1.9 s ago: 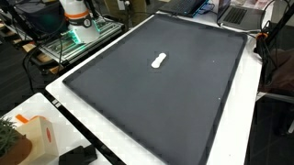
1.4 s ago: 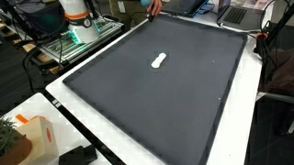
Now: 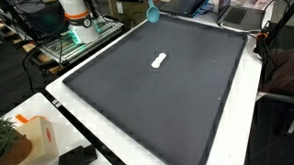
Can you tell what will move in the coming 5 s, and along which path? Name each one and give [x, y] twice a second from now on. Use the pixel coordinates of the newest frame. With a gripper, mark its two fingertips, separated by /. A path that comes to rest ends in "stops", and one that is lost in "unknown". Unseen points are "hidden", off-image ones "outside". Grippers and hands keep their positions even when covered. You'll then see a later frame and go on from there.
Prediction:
teal measuring scoop: [152, 11] [153, 3] [164, 3] [166, 2] [162, 2] [163, 1] [162, 0] [162, 0] [162, 0] [168, 1] [168, 4]

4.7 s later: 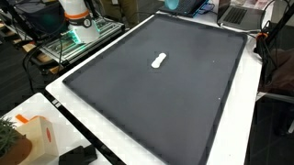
teal measuring scoop: [171, 1] [165, 6] [157, 20] [154, 26] [152, 34] [155, 36] [158, 42] [160, 46] [158, 46] [157, 47] [160, 44]
gripper: outside outside outside [150, 7]/[154, 5] [151, 17]/[152, 15] [155, 19]/[156, 17] [159, 26]/[159, 24] [163, 31]/[162, 29] [164, 31]/[163, 30] [161, 32]/[161, 30] [156, 32]/[160, 28]

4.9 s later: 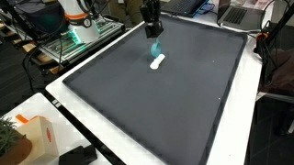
teal measuring scoop: [156, 47] [172, 37] [178, 30] [173, 17] [169, 4] hidden hidden hidden hidden hidden hidden
gripper: [154, 32]/[157, 29] [166, 24]/[170, 19] [169, 16]/[174, 11] [172, 4]/outside outside outside outside outside [158, 11]/outside [141, 26]/[155, 18] [138, 37]/[152, 29]

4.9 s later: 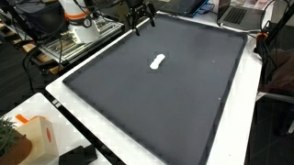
gripper: [139, 36]/[153, 27] [139, 37]/[153, 29] [143, 37]/[156, 27] [140, 37]/[152, 29] [141, 44]/[153, 35] [141, 45]/[153, 37] [144, 46]/[157, 37] [145, 48]/[157, 39] [148, 51]/[159, 40] [146, 52]/[156, 40] [145, 52]/[155, 40]

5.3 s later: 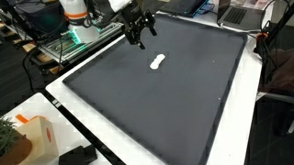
gripper: [143, 50]/[153, 37] [139, 42]/[149, 28] [143, 41]/[154, 27] [144, 39]/[158, 28] [146, 35]/[163, 27] [145, 34]/[162, 28] [146, 34]/[162, 28] [152, 28]/[169, 22] [158, 27]/[173, 20] [161, 37]/[174, 29] [166, 50]/[178, 41]

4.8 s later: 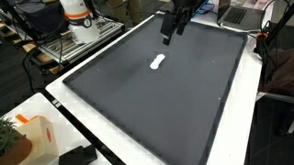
gripper: [164, 46]/[177, 37] [169, 54]/[181, 45] [171, 59]/[185, 50] [162, 56]/[176, 47] [158, 54]/[174, 45] [156, 54]/[173, 44] [149, 56]/[170, 49] [147, 58]/[168, 52] [143, 61]/[165, 56] [141, 65]/[162, 62] [143, 65]/[163, 62]

